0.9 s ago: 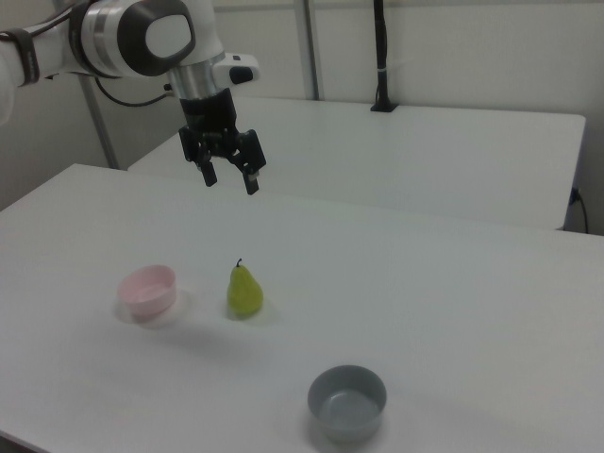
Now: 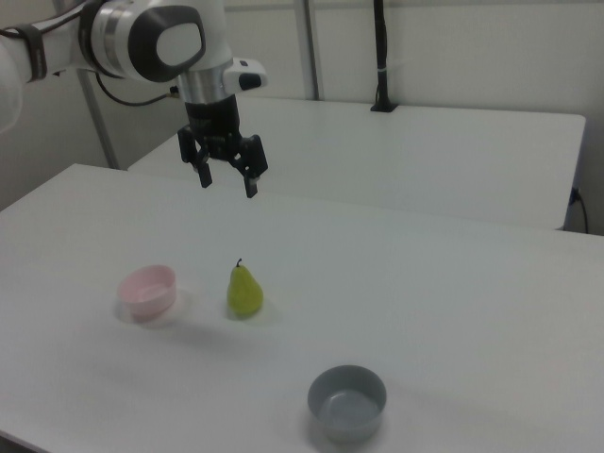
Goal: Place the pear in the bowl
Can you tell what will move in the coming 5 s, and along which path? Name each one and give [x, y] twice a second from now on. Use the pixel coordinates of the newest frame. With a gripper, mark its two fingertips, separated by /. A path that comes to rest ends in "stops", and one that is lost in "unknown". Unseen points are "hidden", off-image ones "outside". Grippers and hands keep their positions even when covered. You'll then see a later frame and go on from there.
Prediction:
green pear: [244, 292] [244, 292] [244, 292] [240, 287] [213, 262] [185, 236] [163, 221] [156, 243] [149, 265] [147, 282] [148, 286]
gripper: [252, 196]/[210, 187] [256, 251]/[216, 249] [266, 294]/[225, 297] [264, 295]/[229, 298] [263, 283]/[232, 286] [248, 230]/[215, 232] [167, 223]/[136, 226] [147, 243]/[115, 247] [158, 273]/[127, 277] [165, 277]/[124, 282] [169, 254]/[129, 258]

